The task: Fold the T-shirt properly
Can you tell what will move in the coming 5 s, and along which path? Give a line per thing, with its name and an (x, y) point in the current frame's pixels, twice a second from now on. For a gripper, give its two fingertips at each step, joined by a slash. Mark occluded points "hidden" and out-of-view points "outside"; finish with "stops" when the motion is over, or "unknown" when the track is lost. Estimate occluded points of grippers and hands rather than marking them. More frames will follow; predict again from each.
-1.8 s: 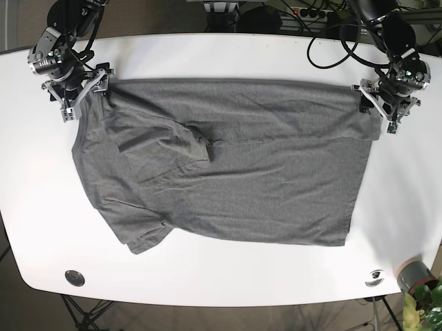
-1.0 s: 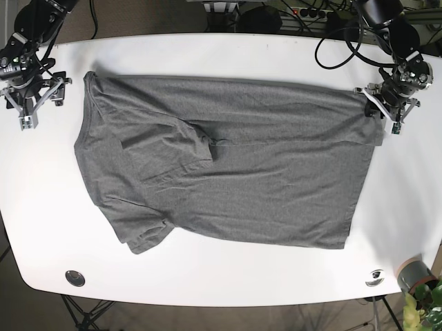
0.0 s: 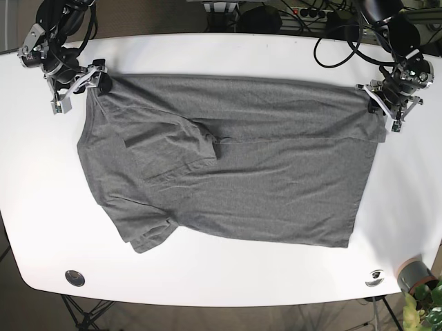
grey T-shirt: (225, 157) (224, 146) (223, 135) (222, 124) stops
robot's left gripper: (380, 115)/(372, 113) (382, 110)/(380, 110) (390, 80)/(388, 79) (400, 80)/(384, 76) (403, 129)/(385, 124) (401, 156)/(383, 151) (384, 189)/(366, 185) (377, 199)/(359, 196) (373, 194)/(356, 191) (374, 202)/(358, 202) (384, 203)/(359, 209)
robot's right gripper: (108, 90)/(85, 90) (100, 85)/(97, 85) (91, 68)/(88, 68) (96, 66)/(74, 69) (81, 103)/(54, 107) (89, 150)/(62, 154) (105, 190)/(84, 193) (116, 192)/(97, 193) (122, 183)/(103, 185) (118, 181)/(113, 182) (120, 183)/(118, 183)

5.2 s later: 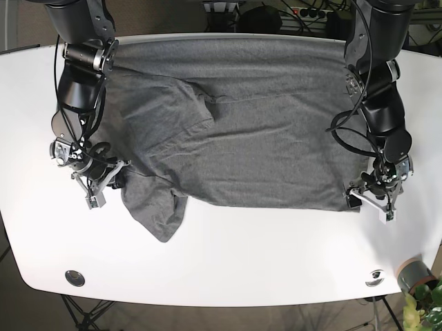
grey T-shirt: (222, 124) (222, 124) (227, 133) (232, 138) (235, 130) (233, 115) (230, 110) stops
robot's left gripper: (378, 200)/(353, 206) (361, 201)/(342, 205) (353, 208)/(352, 209) (365, 218)/(364, 218) (385, 193)/(385, 193) (384, 148)/(383, 148) (385, 120)/(384, 120) (394, 125)/(371, 117) (395, 125)/(372, 117) (391, 122)/(368, 115) (391, 122)/(369, 115)
robot's right gripper: (122, 183)/(120, 184) (121, 184)/(120, 185) (122, 198)/(121, 198) (107, 215)/(105, 216) (94, 190)/(92, 191) (90, 150)/(88, 150) (90, 131)/(88, 131) (125, 151)/(92, 160) (149, 181)/(122, 190) (162, 171)/(136, 179) (165, 169)/(152, 173)

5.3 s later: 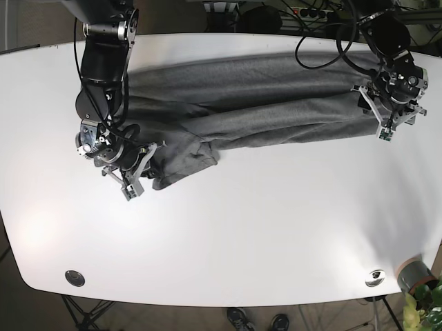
grey T-shirt: (230, 108) (231, 106) (232, 104) (231, 105) (232, 115) (233, 125) (234, 133) (236, 137) stops
robot's left gripper: (389, 121)/(367, 113) (385, 121)/(364, 114) (388, 123)/(367, 115) (387, 134)/(365, 125) (365, 141)/(342, 132) (359, 127)/(338, 119) (366, 156)/(346, 150) (387, 184)/(364, 178) (400, 150)/(378, 150) (402, 119)/(379, 123) (391, 133)/(369, 137)
robot's right gripper: (156, 174)/(155, 175) (136, 154)/(134, 155) (115, 126)/(114, 126) (111, 112)/(91, 116) (139, 121)/(119, 129) (148, 112)/(129, 116) (146, 144)/(128, 149) (142, 155)/(124, 159) stops

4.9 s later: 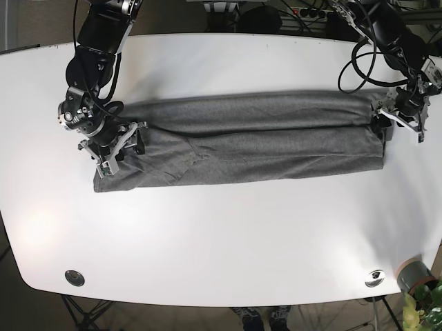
grey T-shirt: (238, 139) (238, 139) (236, 139) (217, 139) (205, 140) stops
robot's left gripper: (397, 129)/(374, 133) (388, 138)/(367, 142) (373, 141)/(370, 141) (317, 155)/(314, 154) (263, 164)/(260, 162) (251, 166)/(232, 156) (265, 187)/(241, 174) (281, 159)/(277, 157) (237, 147)/(234, 144) (244, 171)/(240, 168) (256, 181)/(252, 179)
robot's right gripper: (141, 153)/(122, 158) (142, 153)/(123, 158) (141, 153)/(123, 158) (142, 154)/(124, 158) (142, 154)/(123, 158) (142, 154)/(124, 158) (142, 154)/(124, 158) (141, 154)/(123, 158) (142, 154)/(124, 159) (140, 157)/(121, 162) (130, 170)/(111, 175)

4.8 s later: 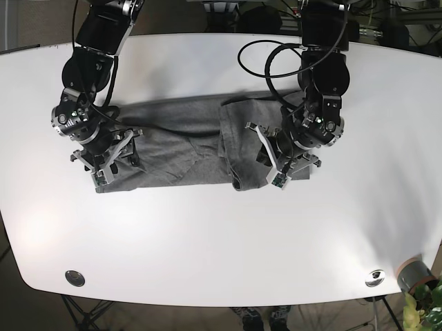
grey T-shirt: (204, 141) (204, 141) (204, 141) (204, 141) (204, 141) (203, 143) (202, 145) (203, 147) (213, 149) (224, 151) (230, 152)
robot's left gripper: (265, 166)/(261, 164) (237, 179)/(233, 177) (252, 179)/(237, 169) (293, 155)/(276, 148) (294, 147)/(277, 142) (295, 143)/(280, 139) (288, 147)/(272, 141) (263, 148)/(248, 140) (259, 152)/(245, 143) (259, 153)/(244, 145) (263, 156)/(248, 147)
robot's right gripper: (135, 166)/(116, 171) (100, 174)/(81, 175) (94, 161)/(79, 157) (104, 159)/(91, 155) (127, 159)/(111, 156) (130, 157)/(119, 155) (118, 158)/(115, 158) (133, 177)/(130, 177) (208, 171)/(205, 173) (236, 162)/(233, 164) (255, 151)/(232, 168)

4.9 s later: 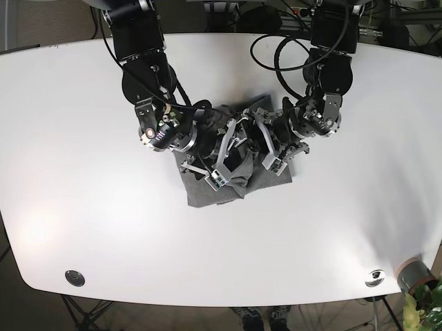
robot's left gripper: (261, 154)/(246, 145) (285, 176)/(267, 169) (344, 155)/(326, 152) (353, 151)/(335, 150) (342, 175)/(324, 172) (342, 170)/(325, 166) (348, 158)/(331, 155) (349, 158)/(331, 154) (349, 158)/(332, 154) (347, 167)/(329, 163) (302, 168)/(285, 159)
robot's right gripper: (256, 149)/(233, 166) (233, 162)/(208, 178) (227, 148)/(204, 161) (280, 163)/(258, 177) (237, 185)/(214, 197) (246, 126)/(224, 145) (242, 111)/(222, 132) (239, 111)/(234, 116) (262, 126)/(260, 128) (270, 111)/(262, 119) (244, 152)/(220, 172)

